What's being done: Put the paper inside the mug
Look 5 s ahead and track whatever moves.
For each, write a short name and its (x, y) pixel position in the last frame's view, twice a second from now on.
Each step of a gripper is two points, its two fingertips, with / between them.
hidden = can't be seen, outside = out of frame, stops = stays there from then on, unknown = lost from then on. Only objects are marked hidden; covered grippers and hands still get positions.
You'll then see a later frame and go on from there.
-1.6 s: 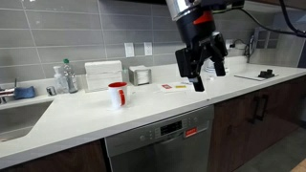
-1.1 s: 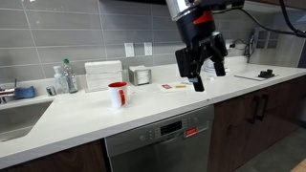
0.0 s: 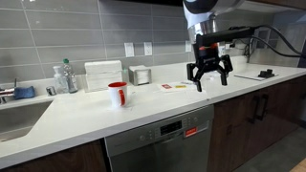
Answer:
gripper: (224, 85)/(201, 91) (218, 86)/(199, 91) (223, 88)/(206, 93) (223, 88)/(205, 92) (222, 86)/(207, 91) (222, 91)/(210, 96) (216, 91)/(205, 96) (210, 94)/(200, 98) (209, 96)/(199, 100) (205, 96)/(199, 99) (201, 97)/(201, 97)

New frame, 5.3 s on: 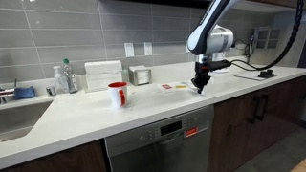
white paper napkin: (194, 88) (177, 68) (160, 62) (144, 58) (128, 53) (123, 63) (117, 73) (117, 77) (116, 80) (114, 82) (113, 82)
gripper: (200, 93)/(200, 93) (183, 74)/(183, 74) (167, 64)/(167, 64) (166, 64)/(166, 64) (136, 61)/(136, 61) (124, 71)/(124, 71) (129, 77)/(128, 77) (128, 79)/(128, 79) (126, 80)/(126, 80) (125, 82)/(125, 83) (124, 84)/(124, 84)

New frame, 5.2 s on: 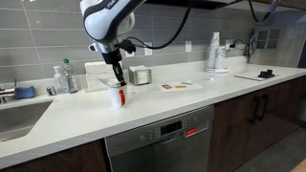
white paper napkin: (112, 83) (112, 82) (111, 82) (111, 82) (111, 82) (111, 82) (113, 83) (116, 85) stops
gripper: (123, 83)/(124, 85) (122, 77)/(123, 83) (122, 73)/(123, 79) (119, 73)/(119, 74) (115, 76)/(115, 76) (111, 81)/(111, 81) (116, 85)/(116, 85) (119, 87)/(119, 88) (121, 91)/(121, 91) stops

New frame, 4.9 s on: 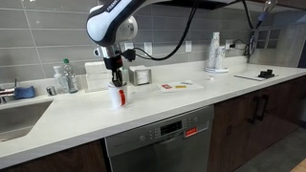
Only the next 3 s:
gripper: (122, 91)/(122, 91) (121, 86)/(121, 86) (119, 82)/(119, 82) (121, 75)/(120, 76) (140, 60)/(135, 63) (166, 55)/(158, 56) (196, 42)/(183, 44)

